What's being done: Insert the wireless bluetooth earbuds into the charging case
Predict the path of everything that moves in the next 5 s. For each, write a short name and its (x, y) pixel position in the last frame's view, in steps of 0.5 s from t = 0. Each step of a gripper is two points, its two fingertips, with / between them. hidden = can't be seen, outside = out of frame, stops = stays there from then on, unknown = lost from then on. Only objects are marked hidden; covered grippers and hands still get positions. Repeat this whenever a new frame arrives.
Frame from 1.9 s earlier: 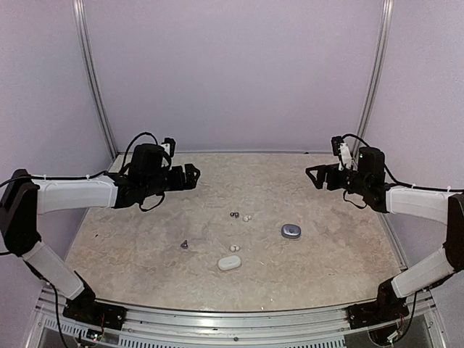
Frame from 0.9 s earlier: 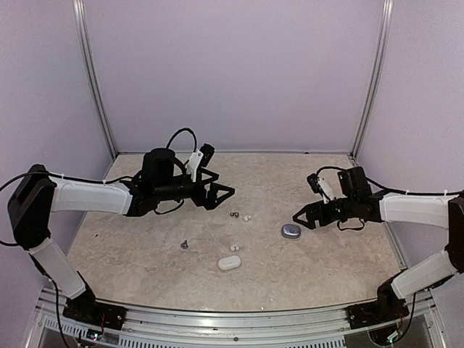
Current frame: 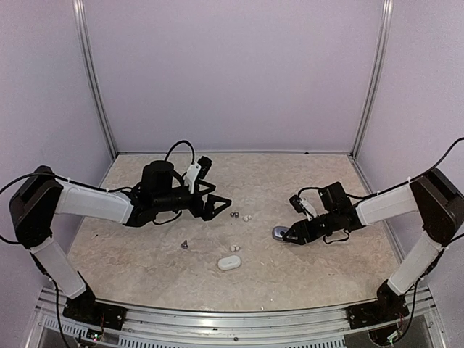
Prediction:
purple charging case: (282, 233) (271, 237) (272, 237) (272, 236) (272, 235) (271, 220) (270, 211) (269, 204) stops
robot's left gripper: (215, 188)/(230, 203) (231, 198)/(241, 221) (260, 217)/(265, 240) (266, 227)/(269, 245) (268, 231)/(270, 244) (263, 216)/(267, 231) (261, 205)/(266, 223) (260, 198)/(267, 216) stops
robot's right gripper: (283, 238)/(293, 235) (274, 238)/(282, 234) (285, 222)/(292, 218) (297, 219)/(305, 216) (302, 208)/(314, 207) (305, 211)/(311, 205) (295, 217)/(297, 209) (278, 220)/(279, 214) (270, 217)/(271, 212) (268, 213)/(269, 210) (268, 212)/(268, 209)

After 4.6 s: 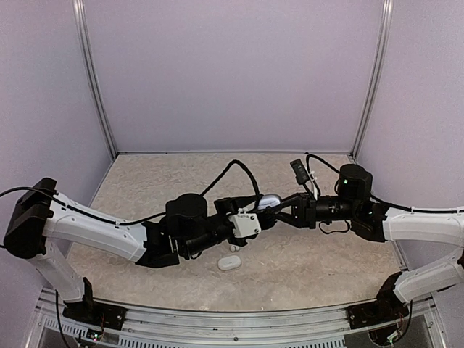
purple charging case: (269, 204) (270, 204) (270, 205) (268, 206) (265, 207) (264, 210) (263, 213) (263, 213) (260, 214) stops
robot's left gripper: (262, 198)/(268, 216) (256, 193)/(268, 222) (223, 170)/(246, 201) (236, 179)/(249, 212) (248, 187)/(261, 217) (245, 181)/(257, 206) (243, 179)/(254, 206) (252, 187)/(261, 214) (246, 178)/(256, 203) (234, 176)/(245, 202) (254, 192)/(258, 209)
robot's right gripper: (268, 212)/(269, 210) (268, 213)/(269, 210) (271, 215)/(271, 208) (269, 215)/(268, 208) (267, 219)/(265, 210) (265, 220)/(264, 211) (264, 223)/(263, 215) (263, 224)/(262, 215) (263, 225)/(262, 216) (262, 227)/(261, 218) (262, 230)/(260, 221)

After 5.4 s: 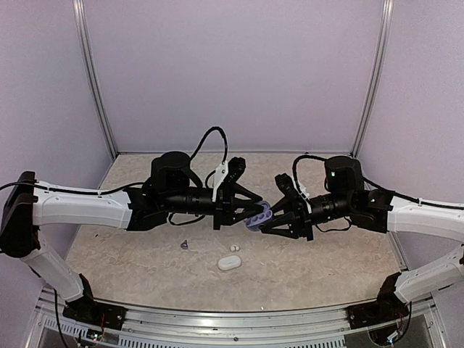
purple charging case: (258, 215) (260, 215) (259, 212) (258, 211) (260, 209) (263, 208) (265, 207) (271, 205) (273, 207) (274, 214) (273, 216)
robot's left gripper: (261, 201)/(262, 210) (262, 202)/(263, 206) (261, 199)/(262, 204) (260, 197)/(261, 202) (261, 199)/(262, 203) (260, 197)/(262, 203) (224, 171)/(239, 194) (205, 163)/(221, 175) (220, 188)/(231, 198) (200, 224)/(210, 231) (177, 231)/(185, 232)
robot's right gripper: (262, 230)/(260, 220) (262, 229)/(261, 220) (263, 226)/(262, 216) (262, 228)/(261, 214) (262, 226)/(260, 214) (262, 223)/(261, 215) (268, 220)/(267, 212) (275, 218)/(274, 210) (276, 218)/(276, 211) (278, 227)/(277, 220) (276, 228)/(275, 221)

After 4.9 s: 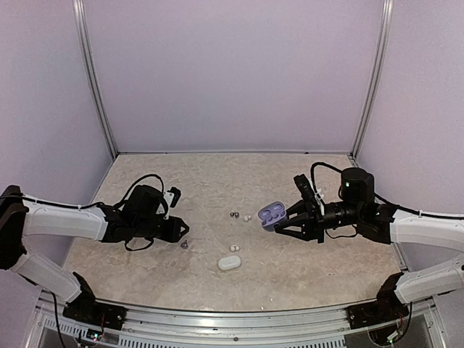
purple earbud: (184, 245) (186, 246) (189, 246) (196, 250) (197, 251) (197, 251) hidden hidden hidden hidden hidden
robot's left gripper: (178, 227)/(188, 229) (176, 238)/(183, 238) (180, 243)/(186, 243) (192, 242)/(198, 243) (189, 242)/(197, 244) (195, 241)/(203, 245) (191, 244)/(202, 248) (195, 247)/(204, 251) stops

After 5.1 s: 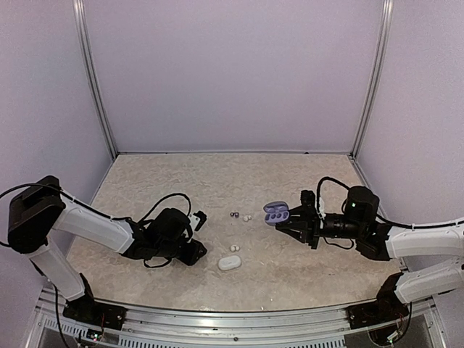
purple charging case: (276, 213) (275, 211) (274, 212) (273, 213) (263, 215) (251, 215) (248, 216) (248, 216) (249, 216) (251, 214) (275, 199)
robot's left gripper: (197, 248)/(205, 252) (196, 248)/(203, 252) (198, 241)/(205, 245) (212, 220)/(220, 224) (234, 211)/(241, 215) (246, 216)/(253, 221) (250, 216)/(257, 221) (250, 216)/(258, 221) (251, 216)/(260, 222) (244, 217)/(256, 228) (246, 255)/(252, 270)
robot's right gripper: (277, 226)/(278, 217) (275, 222)/(278, 212) (275, 224)/(278, 214) (271, 225)/(274, 216) (261, 229)/(264, 219) (250, 226)/(254, 217) (246, 227)/(250, 218) (246, 227)/(251, 218) (246, 227)/(251, 219) (248, 225)/(253, 217) (273, 210)/(278, 203)

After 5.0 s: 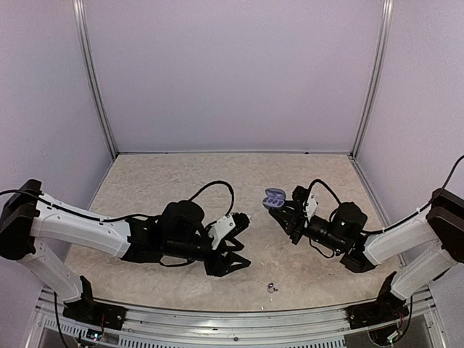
purple charging case: (274, 199) (287, 203) (293, 206) (294, 206) (294, 208) (290, 215) (284, 221) (279, 224) (279, 223) stops
purple earbud: (270, 288) (271, 287) (271, 287) (272, 287) (270, 290) (263, 242) (266, 228) (271, 223) (273, 224) stops
robot's left gripper: (242, 248)/(249, 264) (263, 277)/(265, 290) (273, 279)/(274, 291) (271, 283)/(272, 292) (270, 283)/(271, 288) (260, 236)/(262, 242) (261, 218)/(263, 223) (266, 217)/(268, 222) (268, 220)/(270, 224) stops
robot's right gripper: (270, 210)/(276, 203) (286, 215)/(291, 208) (290, 216)/(295, 210) (290, 217)/(296, 210) (290, 218)/(295, 212) (287, 225)/(292, 216) (283, 233)/(287, 223) (276, 236)/(280, 226) (275, 235)/(279, 225) stops

